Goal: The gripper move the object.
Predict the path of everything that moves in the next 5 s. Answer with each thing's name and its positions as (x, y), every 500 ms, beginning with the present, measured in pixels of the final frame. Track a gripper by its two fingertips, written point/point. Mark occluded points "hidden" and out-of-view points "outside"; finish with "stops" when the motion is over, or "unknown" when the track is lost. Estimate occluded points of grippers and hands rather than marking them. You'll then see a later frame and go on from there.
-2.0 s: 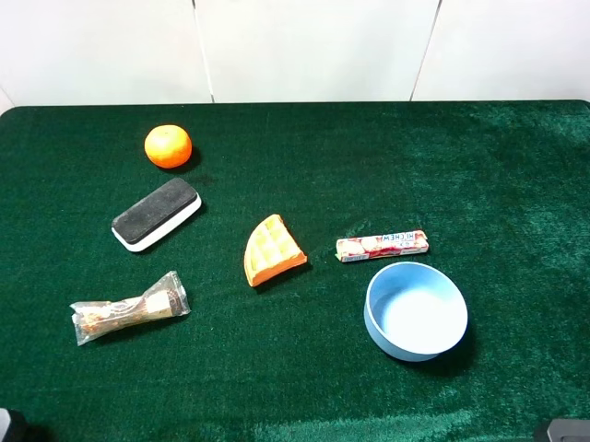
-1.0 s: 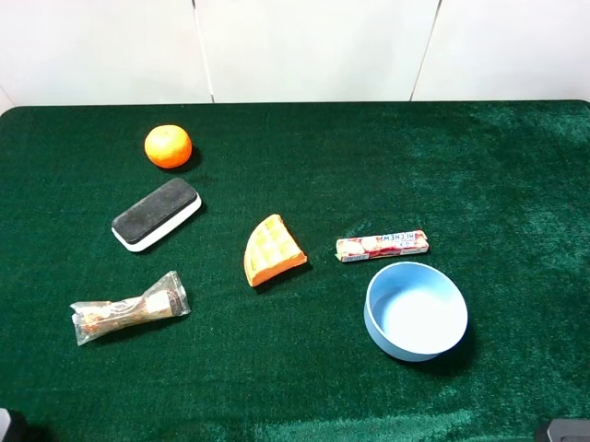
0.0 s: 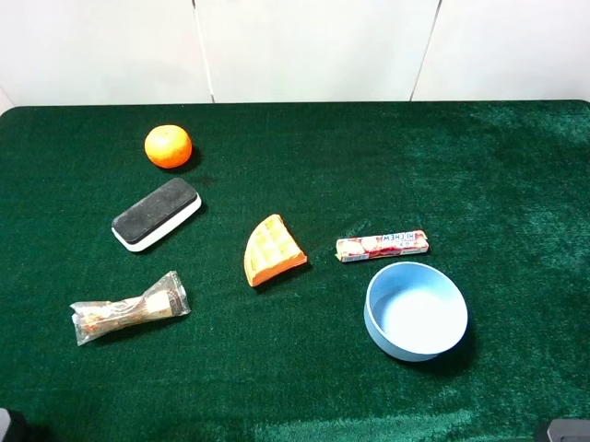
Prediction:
orange mandarin: (168, 146) (168, 146) (168, 146) (168, 146) (168, 146) (168, 146) (168, 146) (170, 144) (183, 119) (239, 66) (319, 48)
black robot gripper: outside (26, 147)/(29, 138) (86, 110)/(90, 100) (128, 133)/(132, 117) (169, 151)/(170, 132) (181, 162)/(181, 136) (180, 171)/(179, 140) (180, 167)/(180, 140) (196, 142)/(196, 112) (256, 92)/(254, 62) (334, 78)/(333, 46)

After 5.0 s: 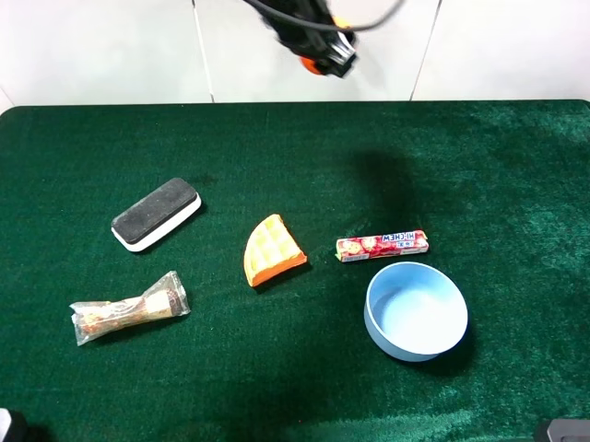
orange mandarin: (325, 46) (389, 96) (407, 140) (404, 171) (401, 182) (397, 186) (395, 189) stops
black robot gripper: (340, 77)/(339, 44) (401, 126)/(402, 93) (415, 168)/(417, 135) (408, 199)/(412, 166) (403, 210)/(408, 177) (399, 214)/(405, 180) (396, 219)/(404, 181) (396, 223)/(406, 178) (403, 205)/(412, 174) (394, 159)/(401, 151) (351, 107)/(355, 102)

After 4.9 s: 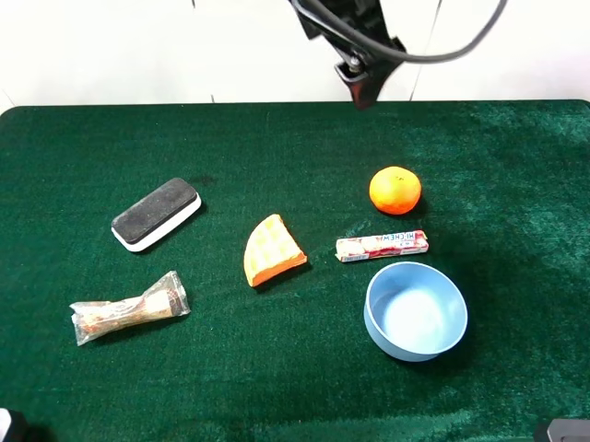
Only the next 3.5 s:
black robot gripper: (363, 108)/(368, 102) (281, 109)/(286, 102) (95, 203)/(101, 194) (6, 312)/(10, 308) outside outside outside outside

